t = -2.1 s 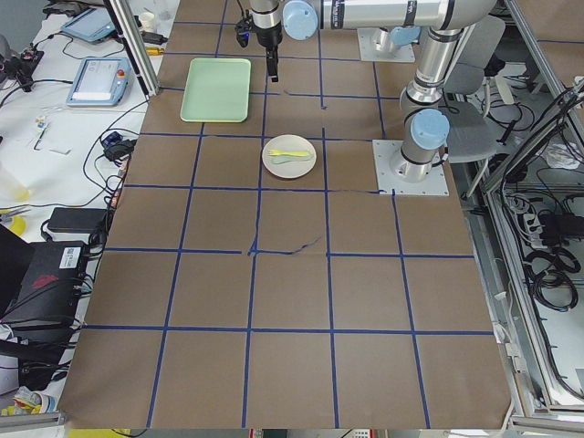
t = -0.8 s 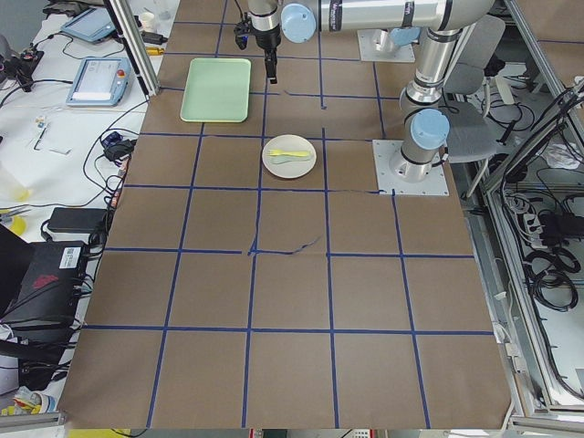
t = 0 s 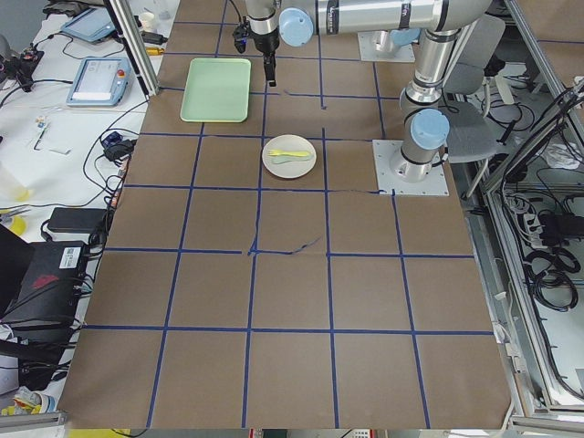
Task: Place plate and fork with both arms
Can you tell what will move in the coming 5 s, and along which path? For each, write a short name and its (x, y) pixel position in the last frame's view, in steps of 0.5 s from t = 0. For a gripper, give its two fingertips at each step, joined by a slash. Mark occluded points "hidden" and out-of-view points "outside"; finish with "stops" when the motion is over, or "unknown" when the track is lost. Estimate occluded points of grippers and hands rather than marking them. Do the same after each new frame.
white round plate: (289, 156) (289, 156) (289, 156) (289, 156) (289, 156) (289, 156) (289, 156) (289, 156) (278, 144) (259, 124) (241, 106)
robot's left gripper: (273, 86)/(273, 68) (274, 86)/(273, 67) (273, 89)/(273, 70) (266, 130)/(266, 109) (274, 172)/(275, 151) (284, 183)/(286, 164) (289, 182)/(290, 171) (290, 180)/(291, 176) (285, 177)/(285, 176) (265, 157)/(265, 155) (234, 120)/(234, 119)

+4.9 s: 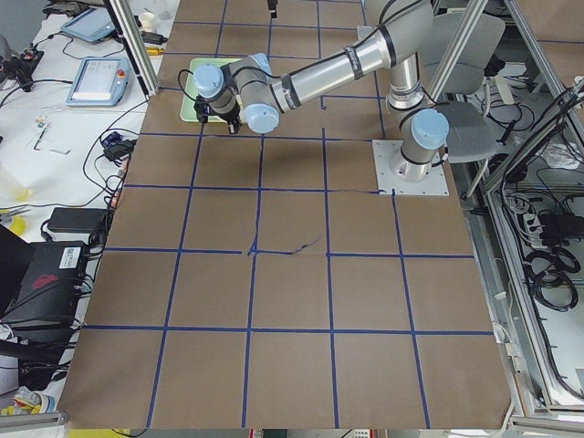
white round plate: (243, 107) (234, 99) (225, 91) (219, 85) stops
robot's left gripper: (239, 126)/(239, 124) (214, 104)/(214, 103) (213, 101)/(214, 100) (217, 101)/(217, 100) (212, 103)/(214, 96) (211, 107)/(216, 89) (228, 109)/(233, 90) (243, 110)/(248, 91) (250, 113)/(255, 94) stops
robot's right gripper: (274, 18)/(275, 5) (274, 19)/(275, 6) (274, 19)/(275, 7) (274, 19)/(275, 7) (270, 20)/(271, 7) (246, 21)/(249, 9) (225, 42)/(228, 33) (216, 64)/(218, 58) (217, 78)/(218, 72) (218, 84)/(220, 78) (220, 86)/(221, 81)

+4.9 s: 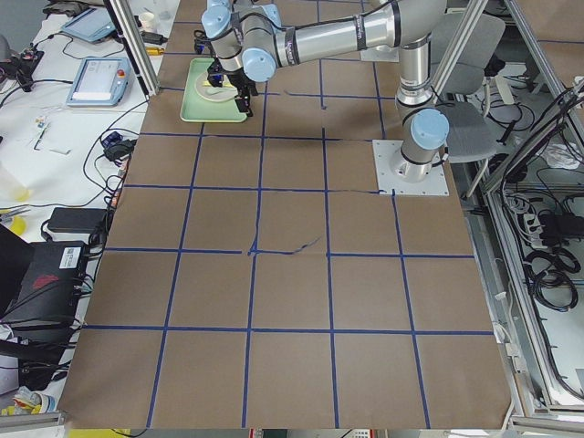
yellow plastic fork: (221, 84) (219, 79) (217, 75) hidden hidden hidden hidden hidden (224, 64) stops
robot's left gripper: (251, 116)/(256, 97) (250, 118)/(255, 99) (250, 119)/(255, 100) (249, 121)/(254, 101) (249, 119)/(254, 100) (250, 119)/(255, 100) (250, 119)/(255, 99) (249, 111)/(253, 91) (252, 102)/(251, 83) (260, 95)/(261, 78) (266, 92)/(268, 75)
robot's right gripper: (220, 86)/(221, 81) (221, 86)/(221, 83) (219, 80)/(219, 79) (214, 61)/(215, 60) (220, 60)/(220, 58) (222, 64)/(223, 62) (219, 58)/(222, 48) (239, 37)/(242, 24) (262, 9)/outside (272, 7)/outside (271, 6)/outside

